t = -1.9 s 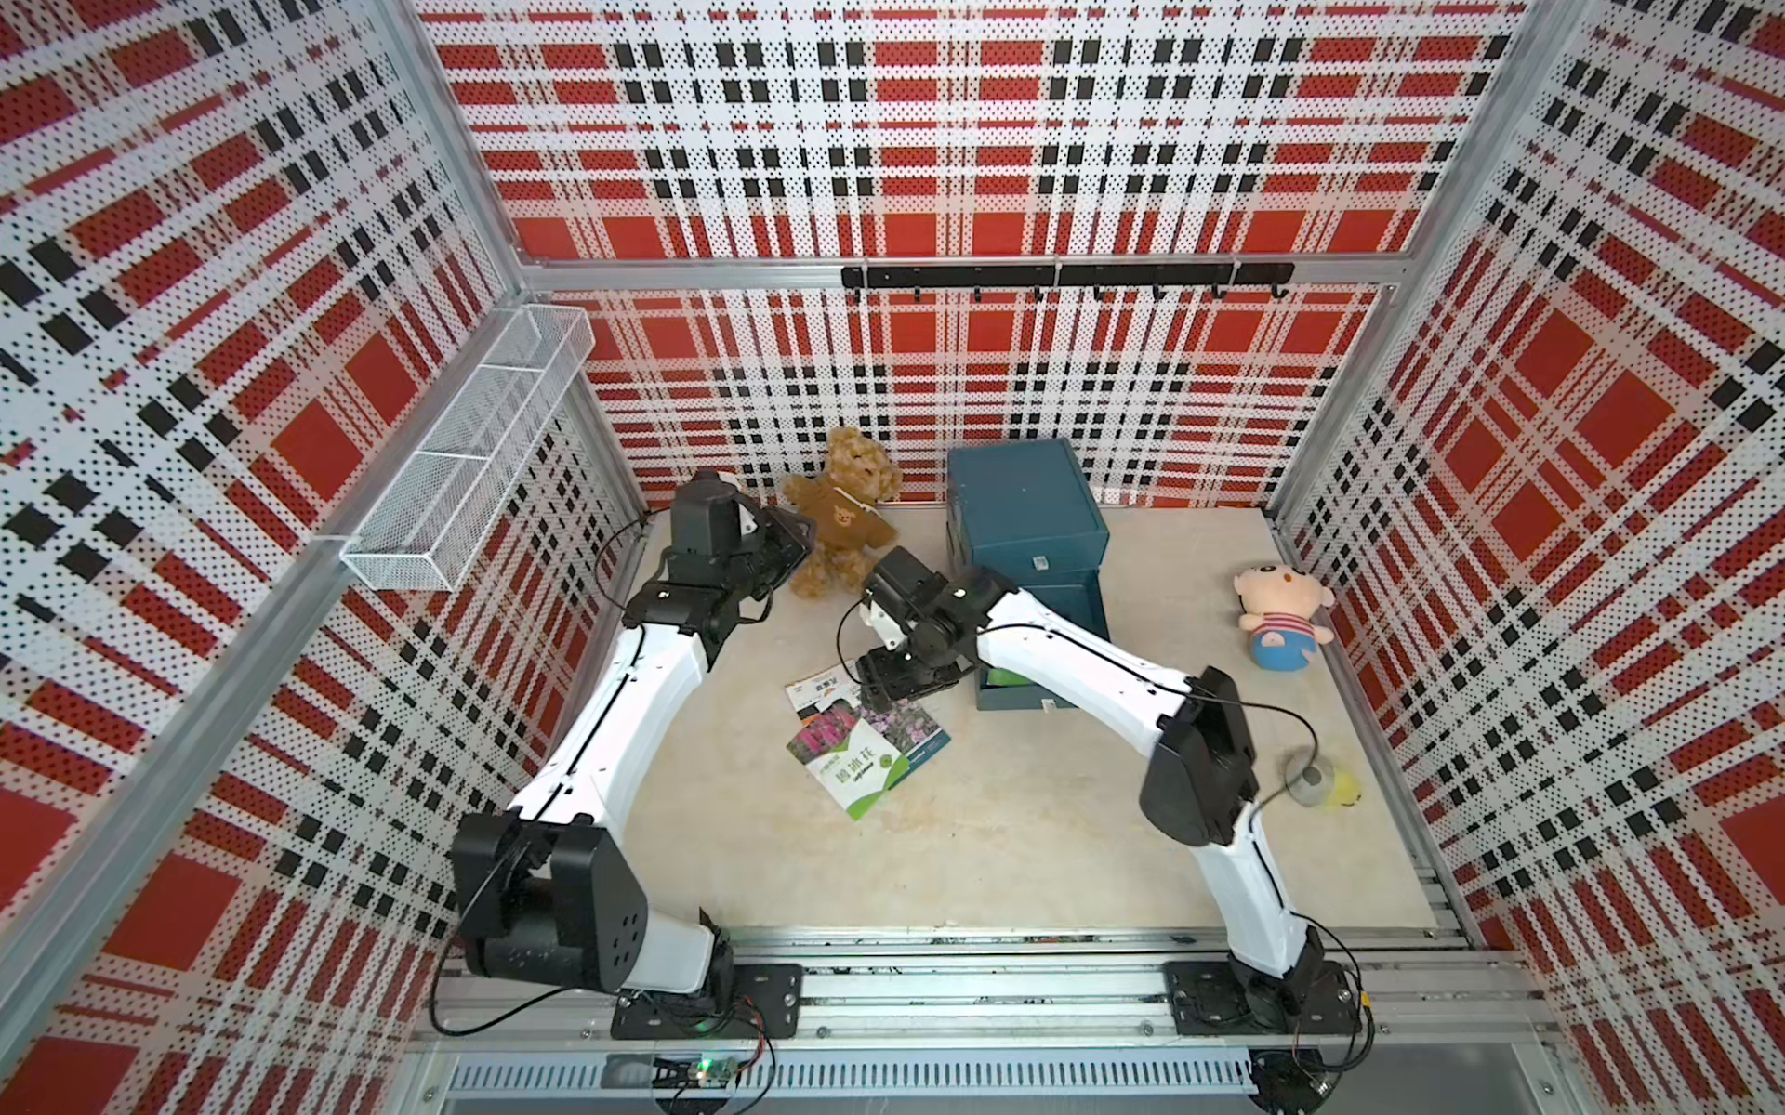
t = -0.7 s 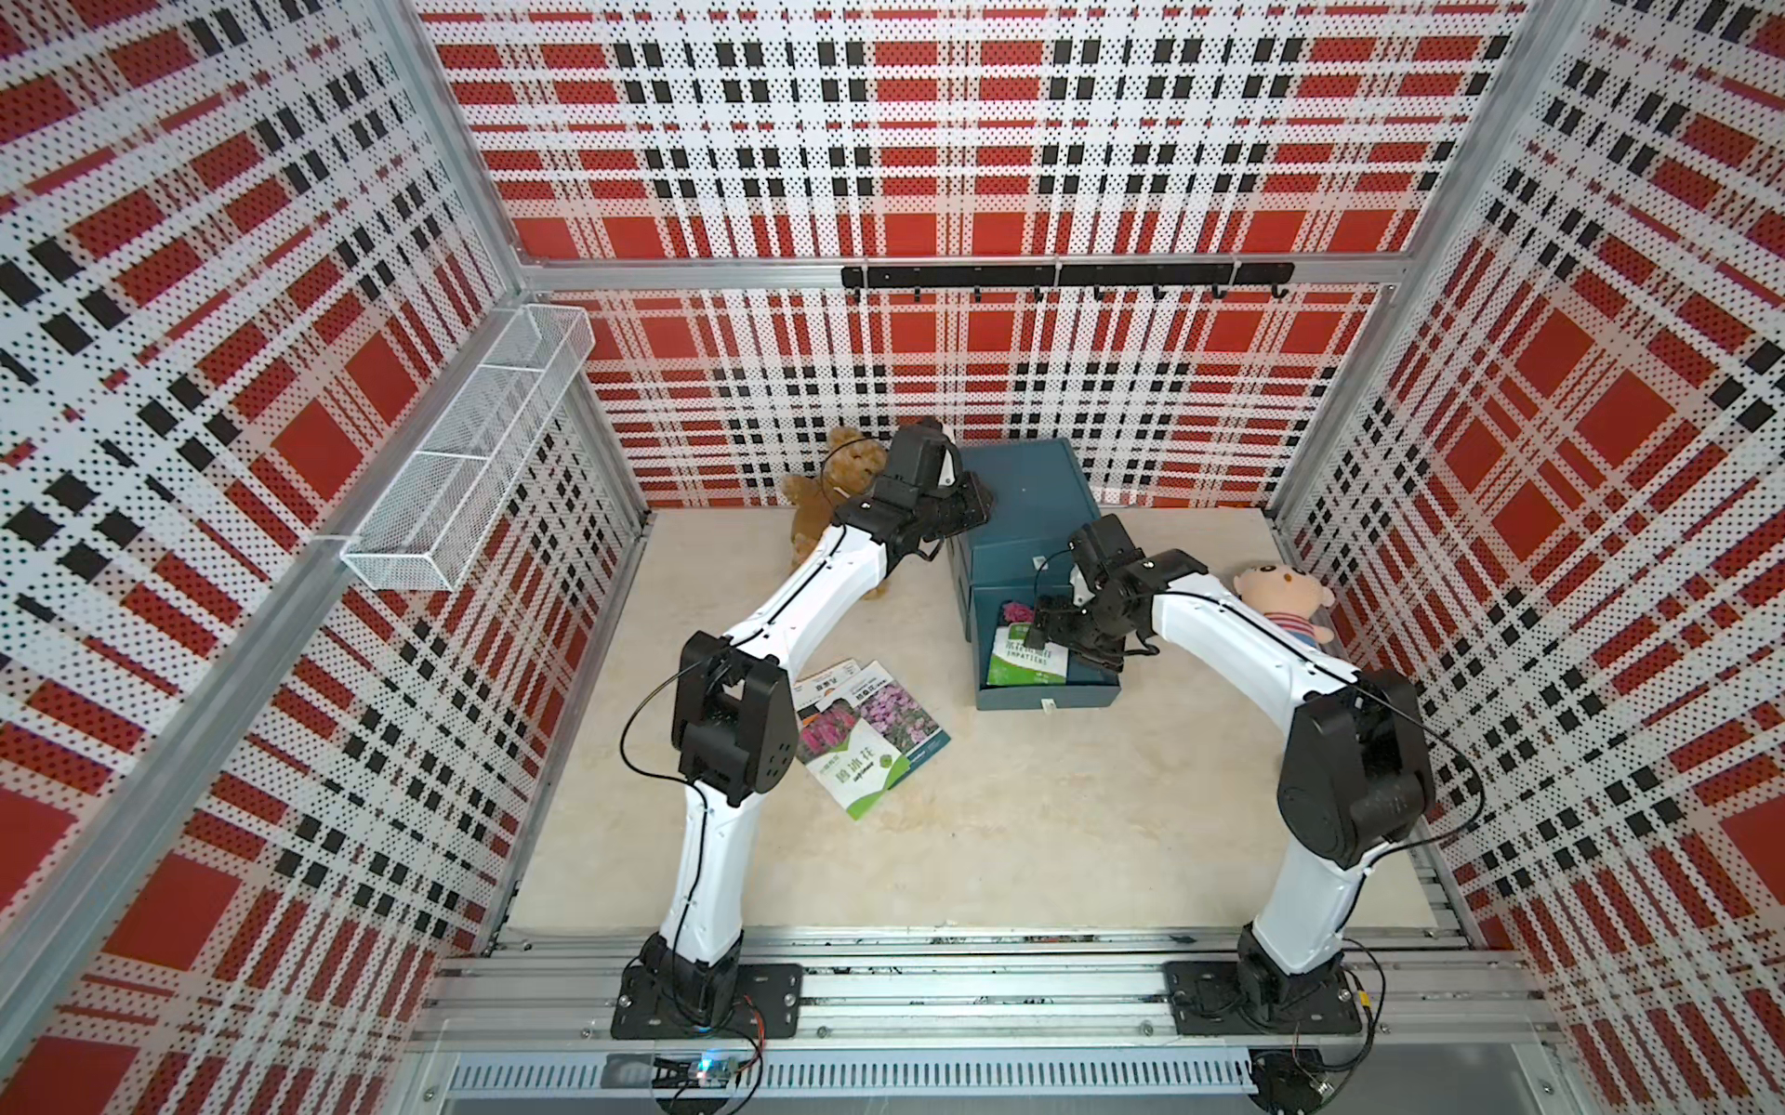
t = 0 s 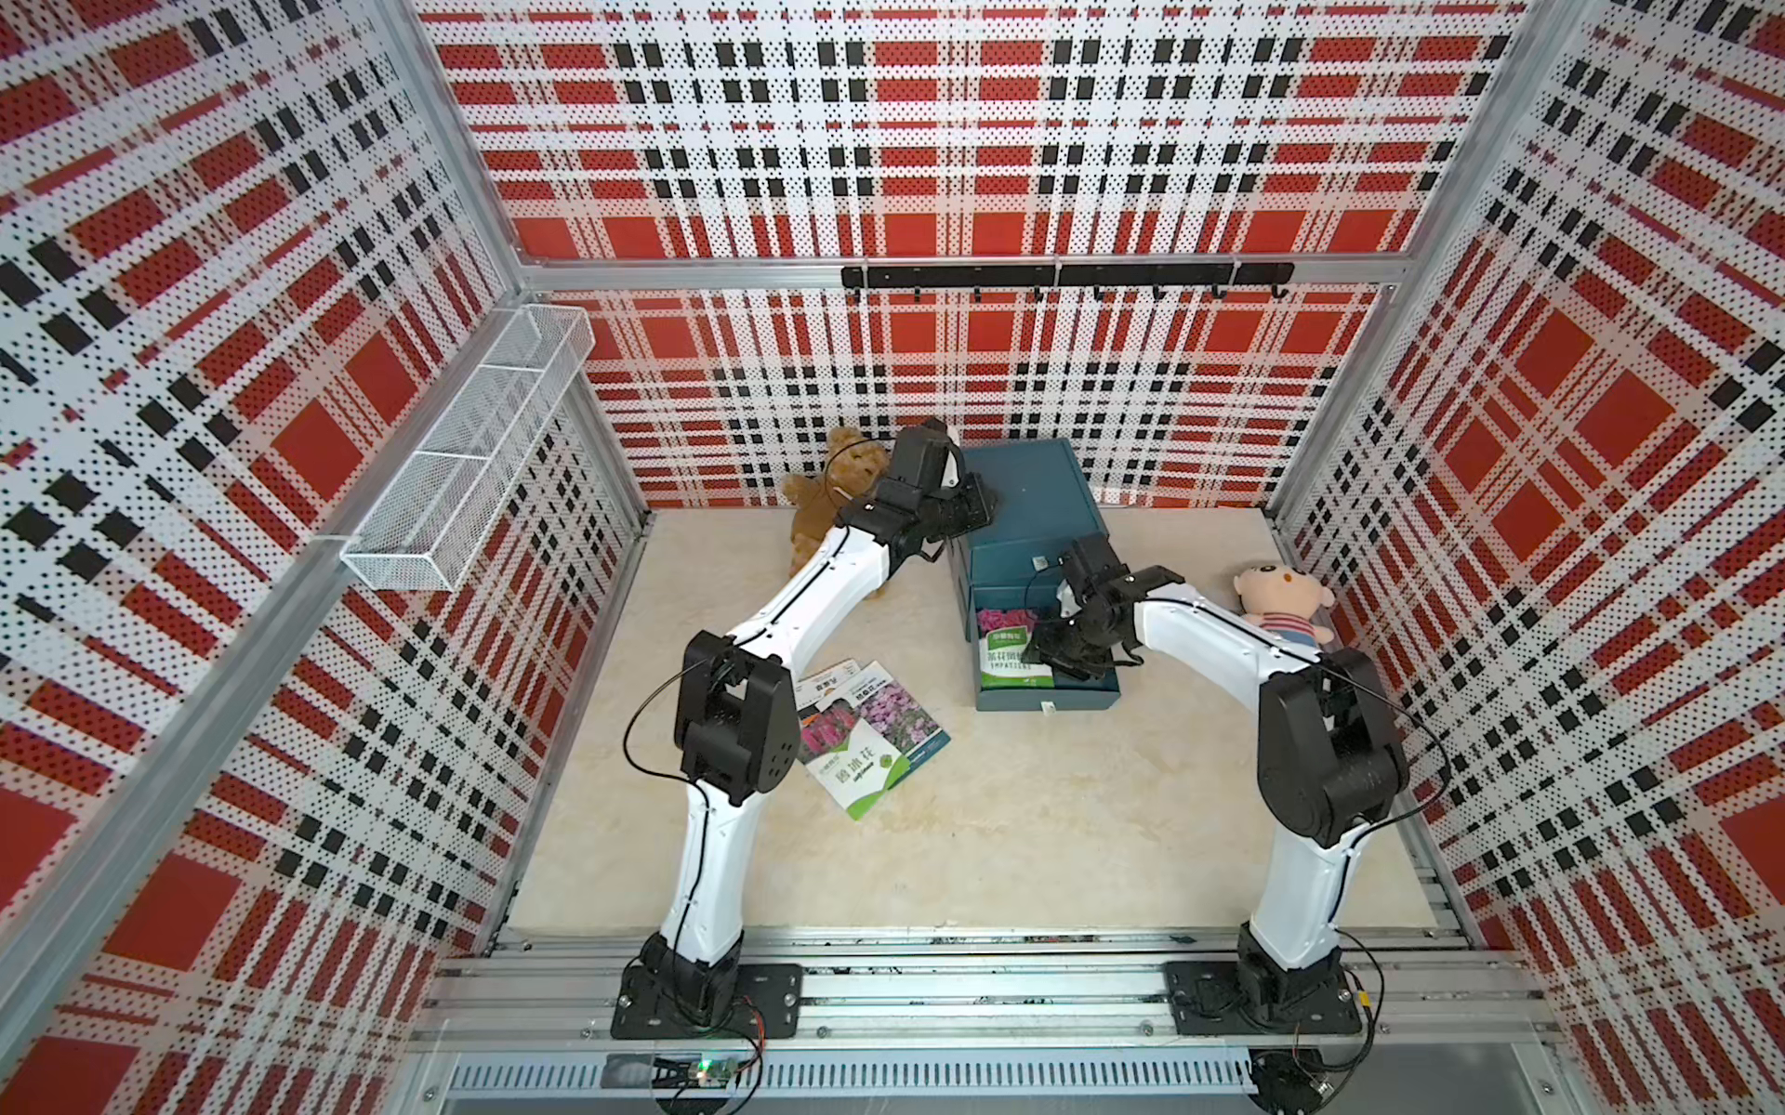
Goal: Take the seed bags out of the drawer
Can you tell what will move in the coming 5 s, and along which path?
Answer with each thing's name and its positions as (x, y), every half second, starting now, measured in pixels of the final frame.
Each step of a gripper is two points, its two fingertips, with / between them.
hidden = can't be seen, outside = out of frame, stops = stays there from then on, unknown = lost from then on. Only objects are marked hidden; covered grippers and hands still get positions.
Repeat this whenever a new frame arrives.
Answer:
green and pink seed bag: (1015, 647) (1006, 628) (1019, 612) (965, 599) (894, 683) (843, 757) stops
robot's left gripper: (986, 505)/(1002, 498) (987, 505)/(1003, 499) (987, 505)/(1002, 498) (956, 476)/(971, 467) (782, 481)/(796, 467) (785, 531)/(800, 517) (890, 477)/(907, 467) (980, 469)/(996, 462) (994, 493)/(1009, 487) stops
robot's right gripper: (1025, 658)/(1048, 668) (1025, 636)/(1026, 636) (1046, 607)/(1047, 608) (1007, 585)/(1008, 586) (844, 689)/(845, 689) (849, 727)/(877, 722) (943, 662)/(983, 662) (1082, 742)/(1084, 743) (1076, 751)/(1078, 752) (1080, 715)/(1081, 716) (1080, 694)/(1081, 695)

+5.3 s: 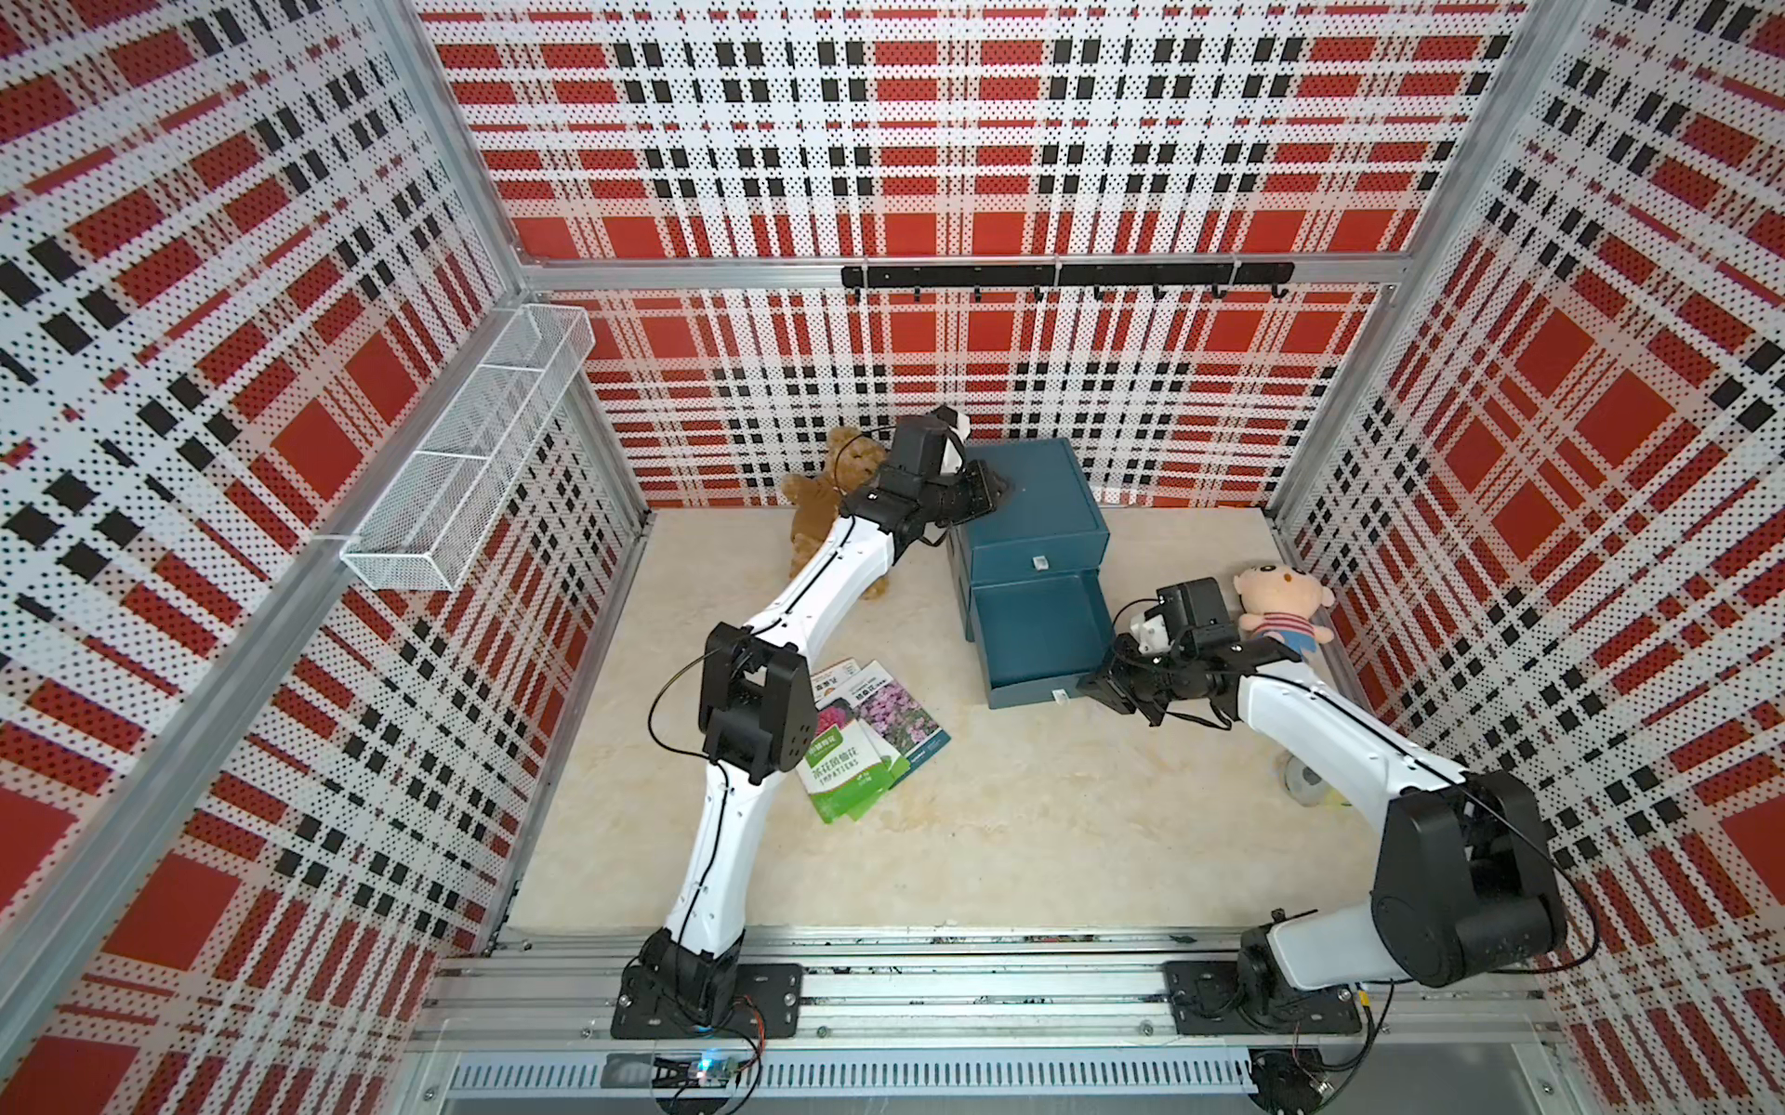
teal drawer: (1046, 638) (1042, 623) (1035, 599) (1029, 568) stops
teal drawer: hidden hidden hidden (1021, 585) (1021, 585) (1021, 585) (1021, 585) (1021, 585) (1024, 599) (1033, 638) (1038, 666)
robot's right gripper: (1081, 686)/(1082, 687) (1074, 678)/(1076, 679) (1063, 651)/(1064, 653) (1046, 584)/(1046, 585) (1035, 586)/(1035, 587) (1041, 627)/(1048, 648) (1031, 623)/(1037, 645) (1028, 626)/(1029, 631) (1028, 631)/(1029, 634) (1047, 698)/(1048, 700) (1054, 725)/(1056, 728)

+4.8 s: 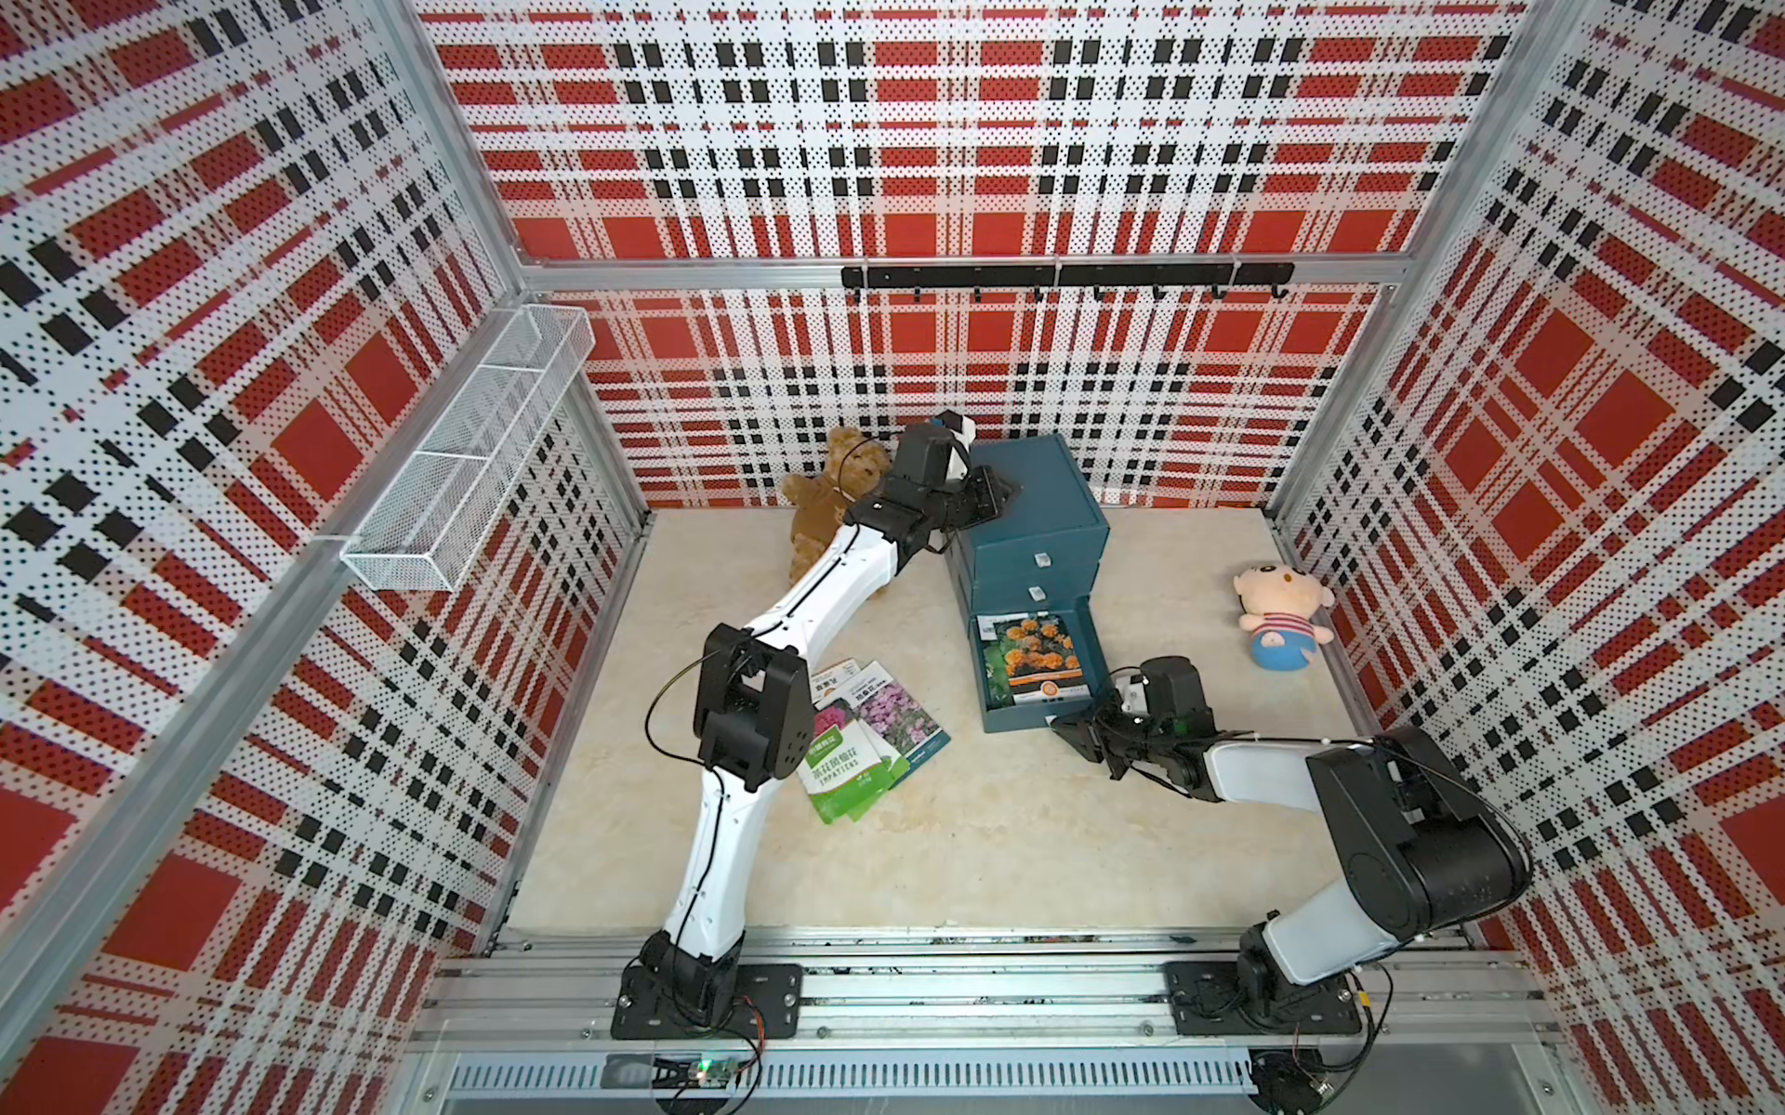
orange flower seed bag: (1040, 658) (1041, 653) (1044, 647) (1046, 647) (1047, 644) (1050, 639) (1052, 636) (1060, 638) (1082, 644) (1078, 642) (1071, 655)
robot's right gripper: (1053, 727)/(1054, 730) (1067, 707)/(1069, 709) (1081, 684)/(1114, 720) (1037, 616)/(1088, 627) (1011, 664)/(1073, 661) (1017, 651)/(1078, 647) (1021, 656)/(1047, 656) (1035, 660)/(1036, 660) (1059, 634)/(1060, 634) (1062, 597)/(1063, 597) (1059, 595)/(1073, 597)

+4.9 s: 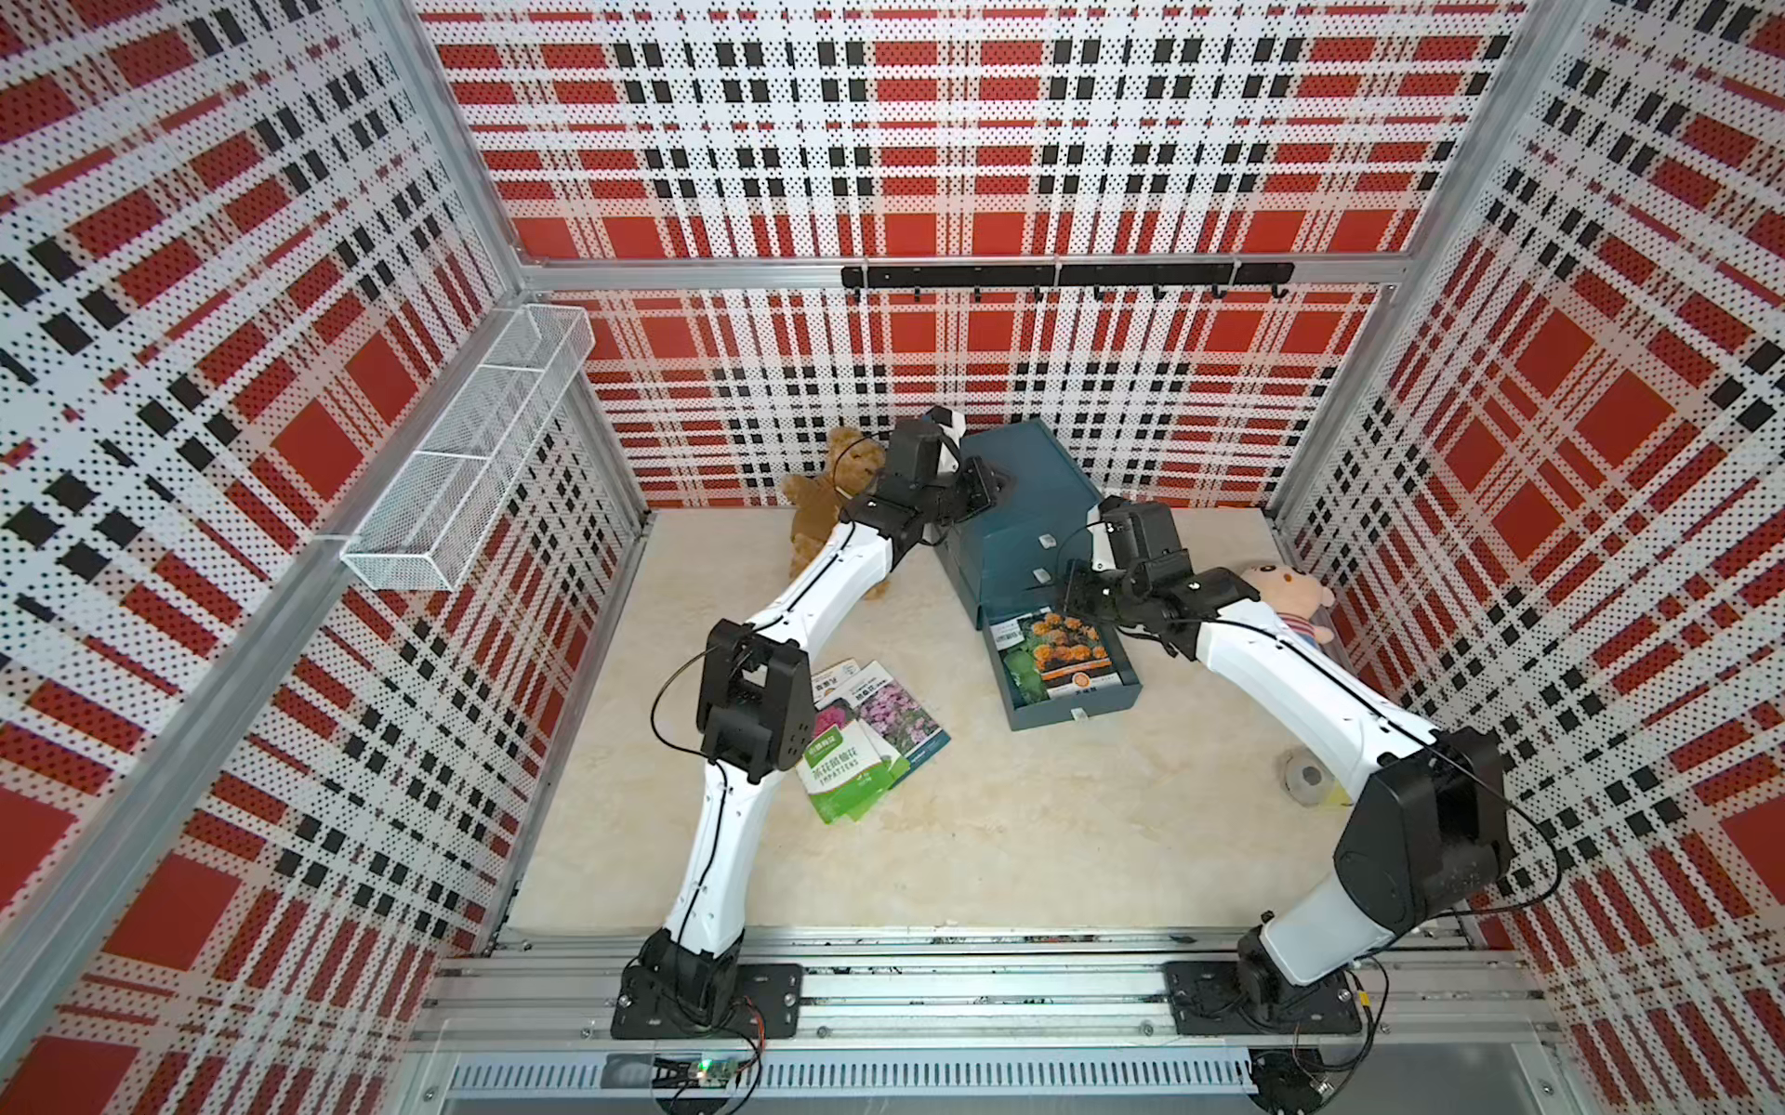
robot's right gripper: (1060, 589)/(1063, 590) (1036, 668)/(1098, 667) (1036, 662)/(1089, 658) (1043, 657)/(1059, 657) (1056, 658)/(1057, 658) (1058, 631)/(1059, 631) (1065, 605)/(1066, 605) (1052, 647)/(1100, 651) (1045, 660)/(1108, 662) (1050, 664)/(1112, 664) (1048, 660)/(1095, 663)

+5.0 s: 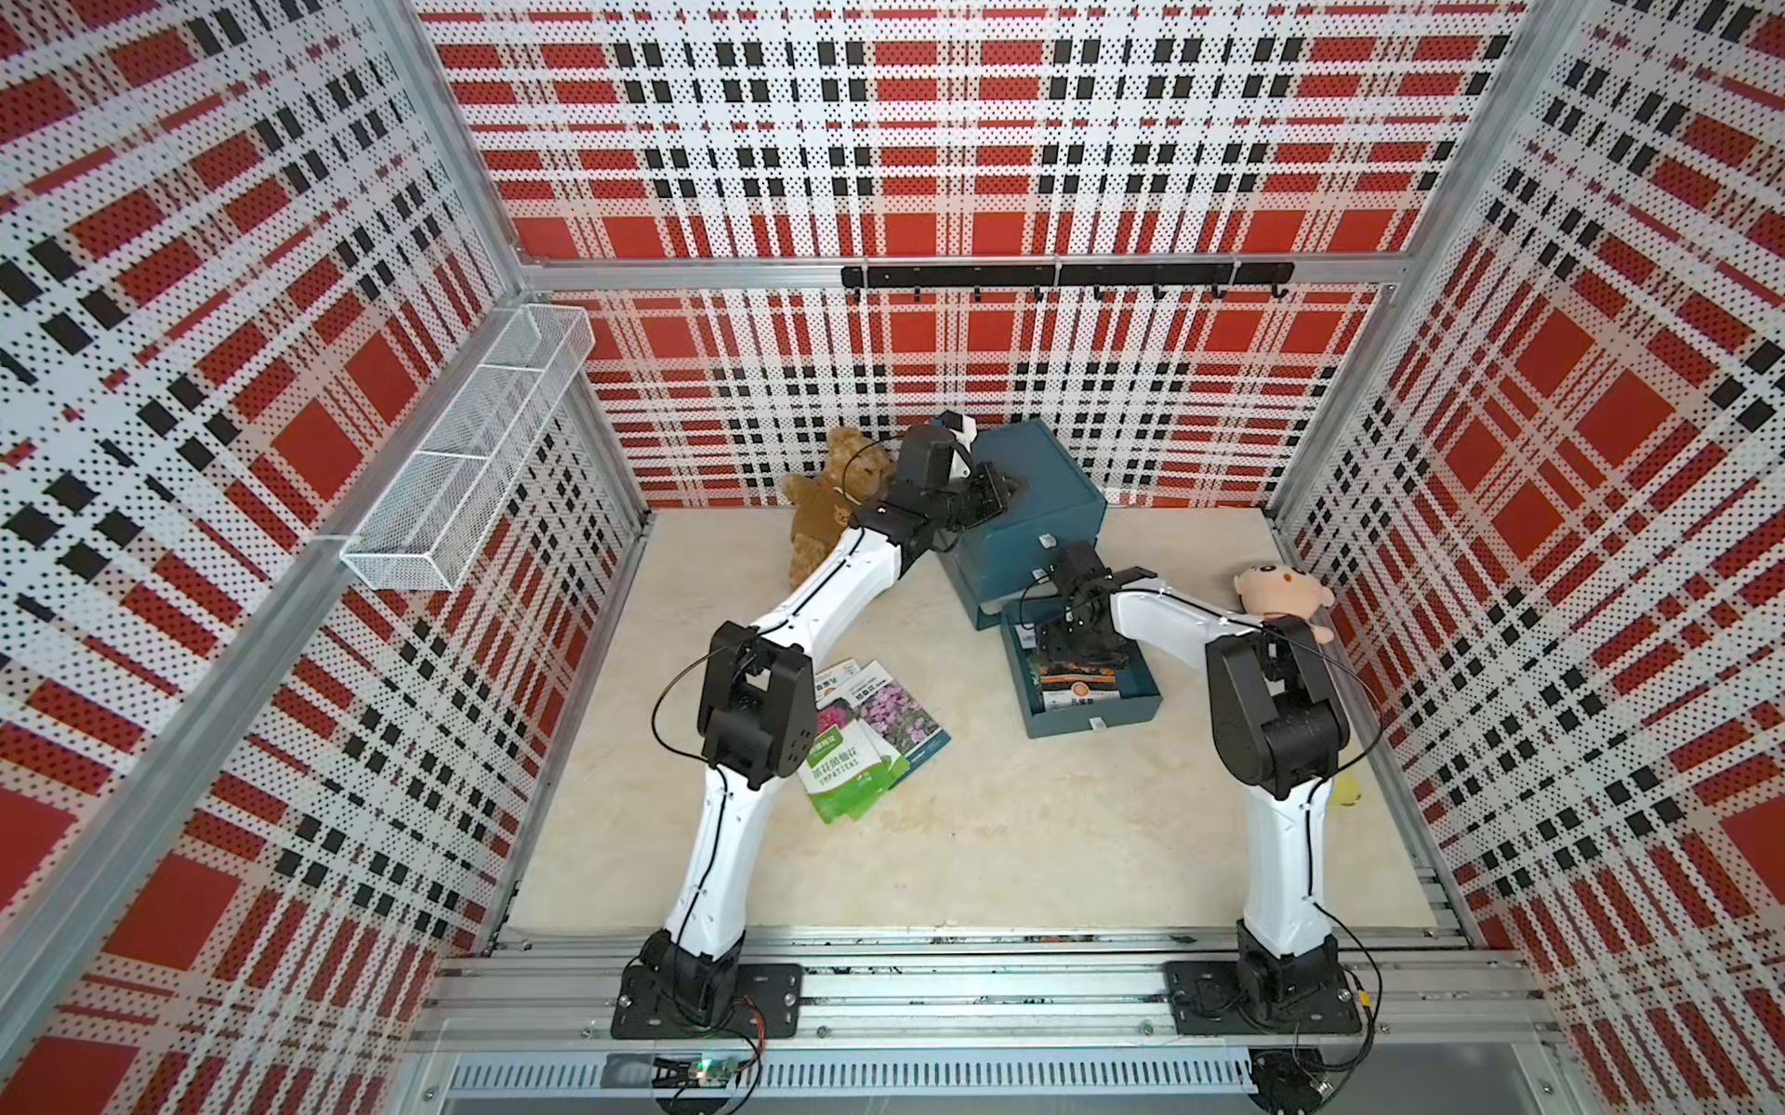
orange flower seed bag: (1074, 663) (1077, 663) (1079, 663) (1080, 663) (1083, 663) (1079, 655) (1065, 634) (1030, 620) (928, 687) (901, 716) (901, 716)
robot's left gripper: (1016, 491)/(1028, 484) (1016, 491)/(1028, 484) (1016, 491)/(1028, 484) (1017, 491)/(1029, 484) (1015, 492)/(1027, 486) (1014, 493)/(1026, 486) (1012, 492)/(1024, 485) (1003, 491)/(1014, 483) (788, 444)/(799, 431) (834, 470)/(846, 458) (1008, 457)/(1022, 449)
robot's right gripper: (1048, 660)/(1095, 663) (1038, 653)/(1099, 659) (1043, 654)/(1105, 657) (1038, 667)/(1100, 668) (1054, 666)/(1070, 666) (1059, 663)/(1060, 663) (1064, 608)/(1065, 608) (1029, 584)/(1029, 584) (903, 663)/(904, 663) (865, 704)/(898, 692) (1023, 633)/(1087, 628)

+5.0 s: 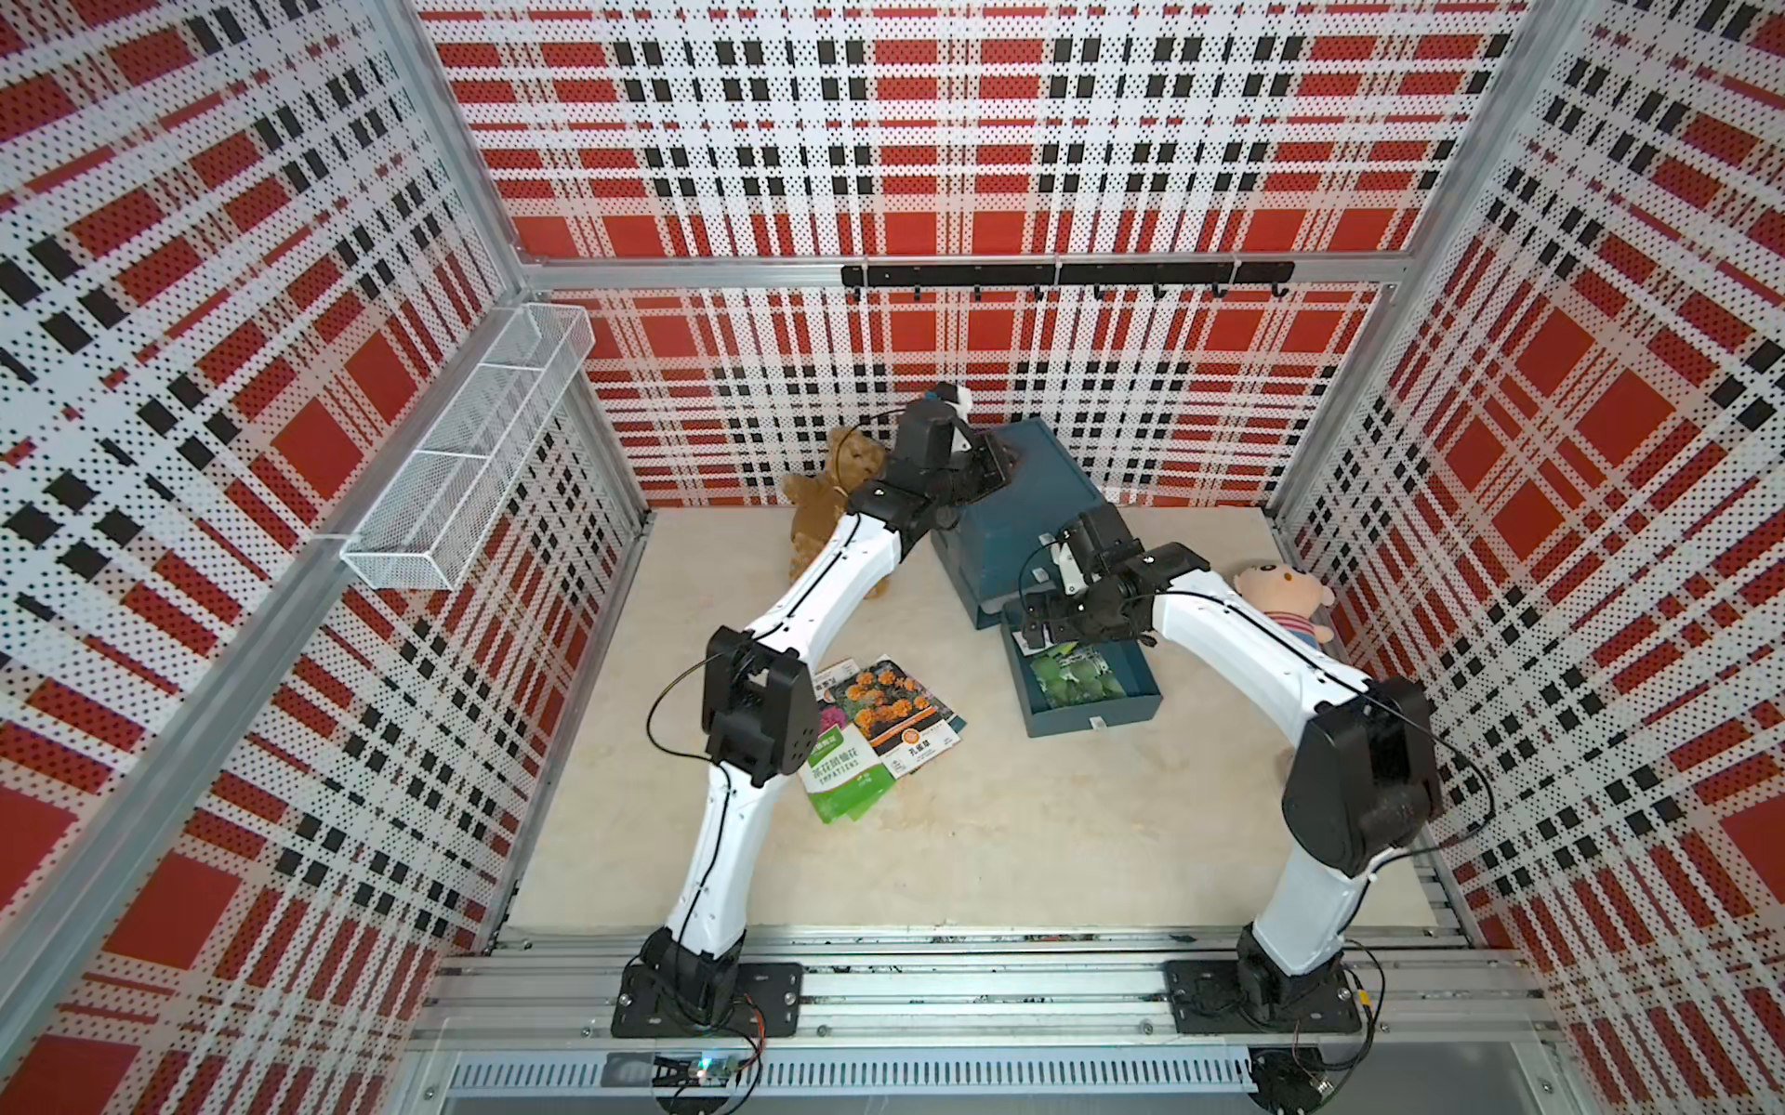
dark green seed bag: (1065, 661) (1068, 661) (1071, 661) (1068, 655) (1076, 612) (1004, 616) (906, 674) (900, 724) stops
robot's left gripper: (1008, 457)/(1022, 449) (1017, 476)/(1031, 468) (1023, 477)/(1036, 470) (1024, 478)/(1036, 471) (1024, 478)/(1036, 471) (996, 456)/(1008, 448) (826, 422)/(838, 409) (894, 464)/(907, 453) (971, 469)/(986, 462) (983, 480)/(999, 475) (990, 474)/(1006, 469)
robot's right gripper: (1023, 634)/(1088, 629) (1041, 688)/(1102, 678) (1043, 689)/(1098, 679) (1062, 677)/(1068, 676) (1064, 659)/(1067, 659) (1032, 616)/(1035, 615) (890, 708)/(892, 707) (897, 751)/(938, 731) (1070, 677)/(1114, 693) (1109, 704)/(1151, 736) (1095, 676)/(1128, 704)

